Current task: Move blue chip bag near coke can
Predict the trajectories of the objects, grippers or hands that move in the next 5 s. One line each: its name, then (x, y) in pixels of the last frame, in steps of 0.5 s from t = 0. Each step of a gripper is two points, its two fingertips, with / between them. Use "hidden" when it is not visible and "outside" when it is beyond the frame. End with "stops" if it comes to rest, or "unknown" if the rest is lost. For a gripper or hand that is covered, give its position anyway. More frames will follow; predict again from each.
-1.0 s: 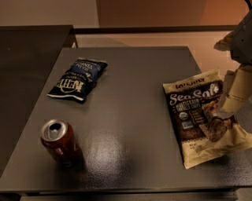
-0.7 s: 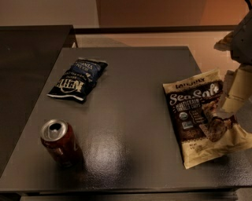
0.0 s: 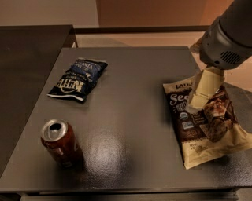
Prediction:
robot gripper: (191, 111)/(191, 49) (164, 101)/(168, 45) (145, 91)/(150, 38) (131, 88)/(130, 34) (119, 87)/(109, 34) (112, 88)/(95, 38) (105, 89)/(80, 42) (99, 90)/(70, 48) (96, 90)/(68, 55) (88, 83)/(74, 68) (88, 77)/(78, 67)

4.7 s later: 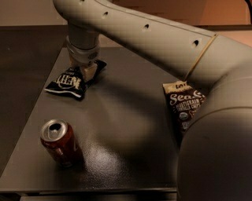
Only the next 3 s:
blue chip bag: (76, 79) (80, 76) (83, 81) (85, 90) (87, 100) (85, 109) (85, 108)
robot gripper: (87, 80)/(75, 69) (89, 75)/(80, 67) (91, 79)/(82, 71) (94, 88)/(84, 78) (97, 97)/(86, 86) (94, 105)/(83, 94) (94, 104)/(83, 93)

